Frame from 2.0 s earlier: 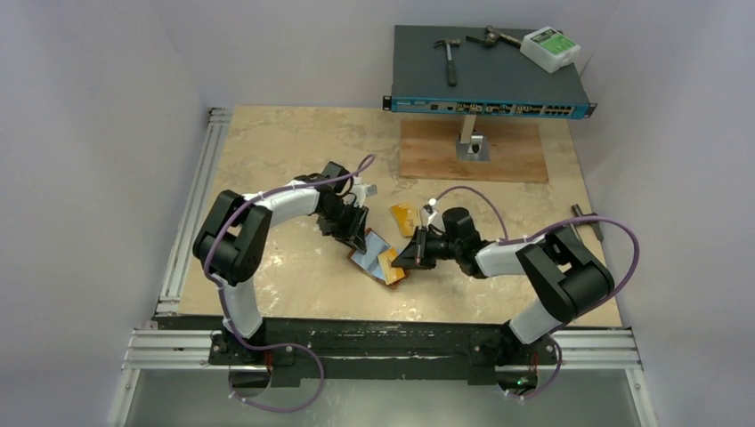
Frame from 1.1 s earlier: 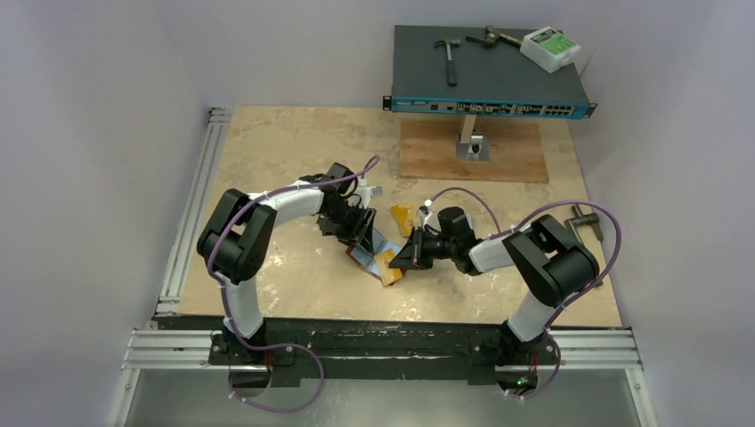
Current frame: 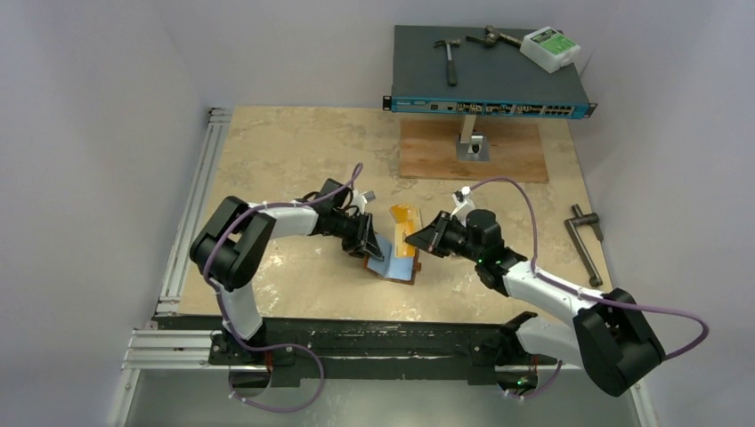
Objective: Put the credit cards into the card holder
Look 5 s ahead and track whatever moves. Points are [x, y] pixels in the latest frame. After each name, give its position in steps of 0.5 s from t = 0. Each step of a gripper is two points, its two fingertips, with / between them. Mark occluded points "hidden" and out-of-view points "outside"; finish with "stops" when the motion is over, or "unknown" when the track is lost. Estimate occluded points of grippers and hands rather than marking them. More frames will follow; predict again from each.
gold credit card: [405, 239] [395, 262] [388, 264] [388, 262] [389, 261] [386, 258] [384, 255] [387, 257] stops
robot's left gripper: [379, 258]/[383, 257] [371, 260]/[379, 258] [357, 250]/[366, 254] [346, 231]/[346, 247] [369, 252]/[362, 265] [364, 264]/[356, 273] [363, 267]/[354, 274] stops
robot's right gripper: [407, 238]/[407, 239] [396, 259]/[397, 259] [390, 263]/[391, 263] [391, 256]/[393, 257] [389, 261]/[390, 261] [386, 257]/[387, 257] [382, 254]/[383, 254] [386, 258]/[388, 258] stops

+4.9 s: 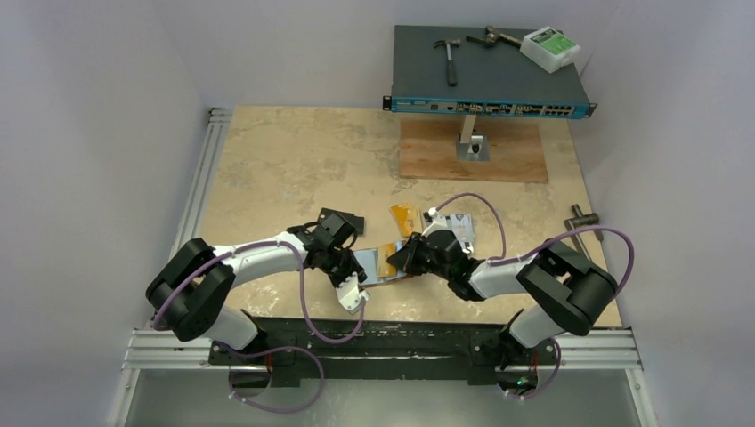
gold credit card: [388, 259] [386, 262] [385, 264] [385, 266] [386, 267] [385, 268] [384, 269] [386, 271] [386, 271] [385, 271] [379, 272]
robot's right gripper: [388, 259]/[389, 259] [386, 262]/[387, 262] [385, 265]/[386, 265] [384, 267]/[385, 267] [387, 269]/[388, 269] [387, 269]/[388, 269] [383, 268]/[384, 268] [390, 272]/[391, 272] [389, 272]/[390, 272] [387, 272]/[388, 273] [380, 273]/[381, 273]

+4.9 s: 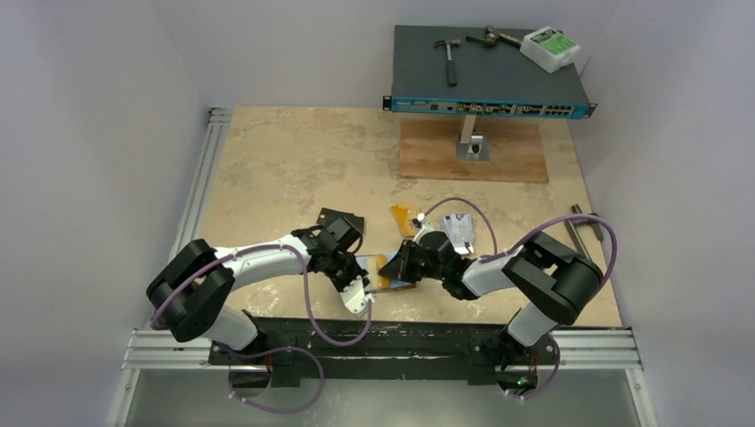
brown card holder with blue sleeves: [387, 271] [392, 274] [395, 274] stops
gold credit card: [379, 271] [382, 275] [385, 276] hidden hidden [386, 284] stops
robot's right gripper: [381, 273]/[382, 273] [377, 272]/[389, 273] [377, 272]/[393, 272] [375, 274]/[394, 273] [371, 278]/[392, 274] [372, 284]/[398, 279] [375, 284]/[399, 281] [371, 278]/[395, 276] [374, 273]/[398, 273] [375, 273]/[402, 272] [369, 276]/[393, 273]

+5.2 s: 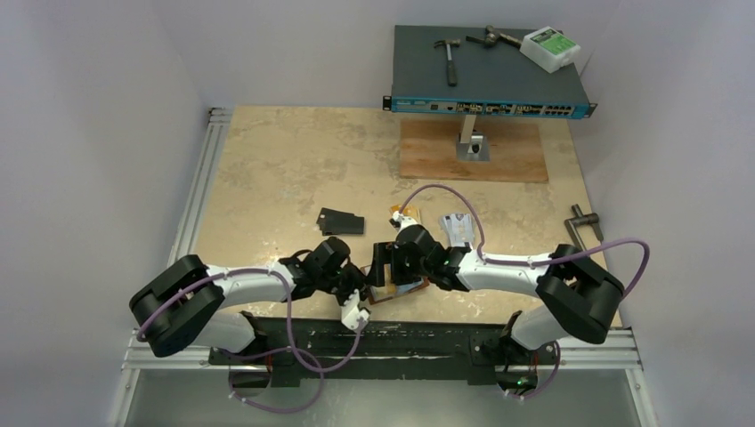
robot's left gripper: [371, 281]/[370, 283] [370, 280]/[368, 282] [365, 268]/[361, 274] [369, 228]/[364, 242] [395, 217]/[393, 230] [395, 222]/[395, 234] [377, 221]/[380, 231] [377, 224]/[379, 234] [379, 224]/[381, 233] [379, 223]/[382, 232] [381, 219]/[386, 226]
robot's right gripper: [367, 280]/[391, 276] [364, 280]/[388, 275] [369, 266]/[396, 264] [436, 212]/[465, 224] [460, 222]/[488, 238] [458, 221]/[476, 232] [468, 225]/[478, 232] [465, 220]/[487, 234] [468, 226]/[473, 229] [474, 223]/[475, 224] [460, 211]/[461, 212]

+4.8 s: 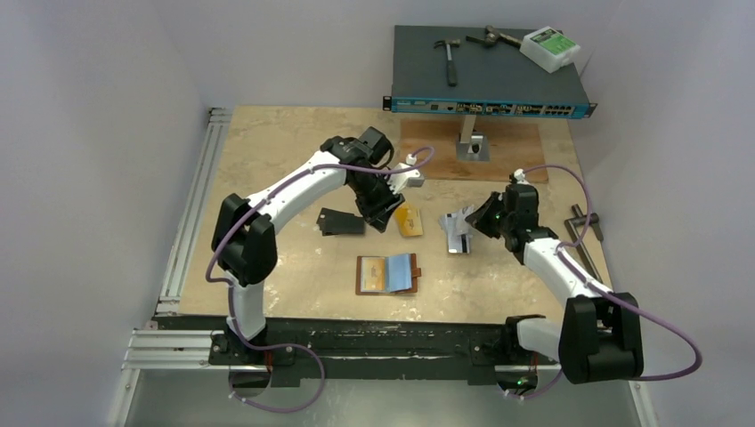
silver credit card: [464, 222] [437, 206] [402, 211] [396, 209] [395, 215] [407, 233] [417, 258] stops
robot's left gripper: [380, 221]/[384, 230] [384, 223]/[390, 226] [395, 214]/[398, 214] [392, 203]/[392, 203] [390, 202]/[390, 202] [378, 213]/[381, 215] [369, 257]/[371, 264] [371, 264]/[373, 270] [353, 253]/[352, 260] [359, 265]/[356, 271] [363, 268]/[358, 274]
robot's right gripper: [467, 218]/[469, 219] [443, 202]/[444, 202] [406, 211]/[407, 211] [403, 206]/[404, 207] [394, 208]/[395, 208] [406, 222]/[407, 222] [420, 261]/[421, 261] stops

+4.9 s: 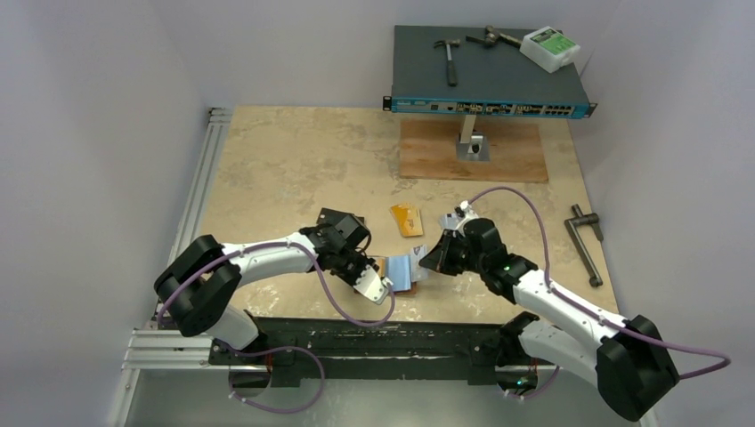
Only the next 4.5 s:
silver credit card: [420, 263] [420, 267] [412, 263] [406, 266] [400, 259] [389, 267] [390, 271] [399, 278] [404, 277] [407, 277]
robot's left gripper: [362, 268]/[358, 274] [364, 268]/[360, 273] [364, 268]/[360, 273] [367, 263]/[364, 268] [361, 257]/[358, 262] [354, 249]/[351, 256] [366, 269]/[359, 274] [371, 271]/[362, 275] [370, 272]/[364, 275] [371, 278]/[366, 281]
robot's right gripper: [420, 262]/[421, 262] [420, 265]/[421, 266] [414, 262]/[415, 262] [408, 265]/[409, 265] [404, 260]/[405, 260] [390, 268]/[391, 269] [392, 270]/[393, 270] [398, 278]/[399, 278] [406, 277]/[407, 277] [407, 278]/[408, 278]

